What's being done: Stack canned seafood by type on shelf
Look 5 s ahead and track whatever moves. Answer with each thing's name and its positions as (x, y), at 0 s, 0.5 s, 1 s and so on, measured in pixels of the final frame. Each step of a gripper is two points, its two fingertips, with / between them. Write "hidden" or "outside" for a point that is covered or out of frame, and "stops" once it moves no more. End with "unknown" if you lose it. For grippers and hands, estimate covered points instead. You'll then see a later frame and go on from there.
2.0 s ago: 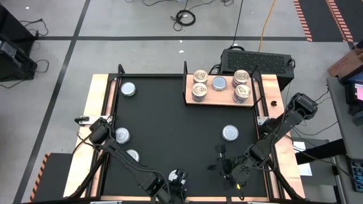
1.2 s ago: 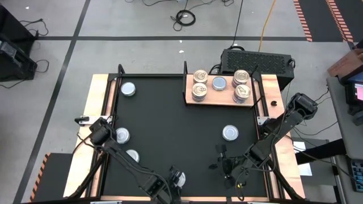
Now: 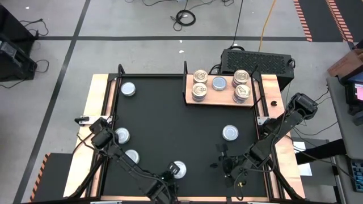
short silver can: (178, 169) (191, 155) (213, 122) (219, 110) (224, 100) (222, 99) (220, 97) stops
left gripper: (178, 163)/(180, 176) (187, 150)/(195, 161) (208, 116)/(214, 130) (214, 105)/(221, 118) (219, 95)/(226, 108) (218, 93)/(224, 107) (216, 91)/(223, 105) (195, 96)/(200, 110) (168, 103)/(172, 116) (140, 118)/(139, 133) (125, 126)/(122, 143)
right gripper: (210, 166)/(217, 145) (222, 156)/(233, 139) (229, 153)/(241, 137) (229, 151)/(242, 135) (229, 149)/(243, 134) (229, 149)/(243, 134) (229, 149)/(243, 134) (228, 150)/(243, 134) (228, 150)/(242, 134) stops

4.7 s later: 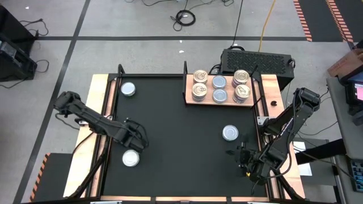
short silver can: hidden (121, 135) (121, 135) (120, 135) (117, 135) (127, 134) (153, 136) (191, 137) (210, 134) (224, 131) (232, 131)
left gripper: (128, 126)/(125, 143) (124, 126)/(120, 143) (122, 127)/(119, 143) (121, 127)/(118, 143) (118, 127)/(117, 142) (128, 127)/(126, 141) (154, 130)/(152, 143) (192, 130)/(191, 144) (210, 127)/(210, 141) (223, 124)/(223, 138) (231, 124)/(230, 139)
right gripper: (226, 152)/(244, 135) (225, 151)/(244, 135) (224, 151)/(245, 135) (224, 151)/(245, 135) (224, 151)/(245, 135) (224, 151)/(245, 135) (224, 151)/(245, 135) (231, 148)/(249, 135) (235, 145)/(252, 132) (239, 142)/(255, 129) (242, 141)/(256, 128)

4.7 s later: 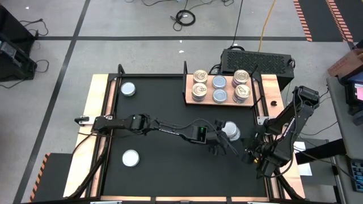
left gripper: (228, 122)/(228, 137) (234, 125)/(231, 140) (233, 123)/(231, 140) (231, 121)/(230, 141) (217, 119)/(216, 139) (187, 116)/(190, 132) (165, 117)/(172, 126) (171, 115)/(175, 121) stops
right gripper: (240, 141)/(256, 128) (243, 142)/(256, 128) (242, 142)/(256, 128) (240, 142)/(256, 128) (240, 143)/(255, 129) (235, 145)/(251, 131) (227, 140)/(245, 130) (223, 135)/(242, 128) (225, 133)/(241, 128) (226, 132)/(241, 127) (227, 131)/(242, 127)

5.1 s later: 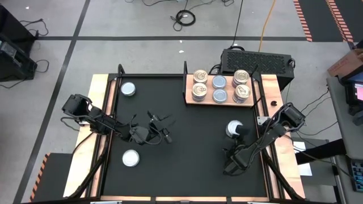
short silver can: (235, 128) (228, 123) (223, 109) (220, 91) (220, 81) hidden hidden hidden hidden (221, 80) (221, 80)
left gripper: (171, 114)/(175, 120) (172, 114)/(176, 120) (172, 114)/(176, 120) (172, 114)/(176, 120) (172, 114)/(176, 119) (172, 114)/(176, 119) (172, 114)/(176, 120) (172, 114)/(176, 120) (172, 114)/(176, 120) (173, 119)/(179, 124) (183, 125)/(187, 131)
right gripper: (227, 131)/(242, 126) (221, 127)/(236, 123) (215, 112)/(230, 110) (212, 95)/(227, 93) (213, 84)/(228, 82) (214, 81)/(228, 80) (214, 81)/(228, 79) (213, 81)/(229, 79) (212, 81)/(229, 80) (214, 101)/(232, 98) (219, 120)/(237, 115)

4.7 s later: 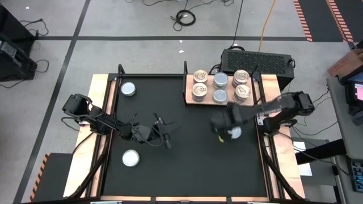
short silver can: (233, 131) (233, 131) (233, 131) (233, 131) (231, 129) (229, 127) (227, 123) (223, 110) (221, 101) (221, 93) (222, 91)
left gripper: (174, 122)/(180, 127) (189, 128)/(192, 134) (204, 134)/(204, 141) stops
right gripper: (215, 111)/(234, 107) (221, 126)/(239, 120) (225, 135)/(243, 128) (225, 134)/(242, 128) (223, 132)/(239, 126) (222, 130)/(237, 125) (219, 126)/(234, 121) (216, 113)/(231, 109) (214, 104)/(228, 101) (214, 96)/(228, 95) (214, 93)/(229, 92)

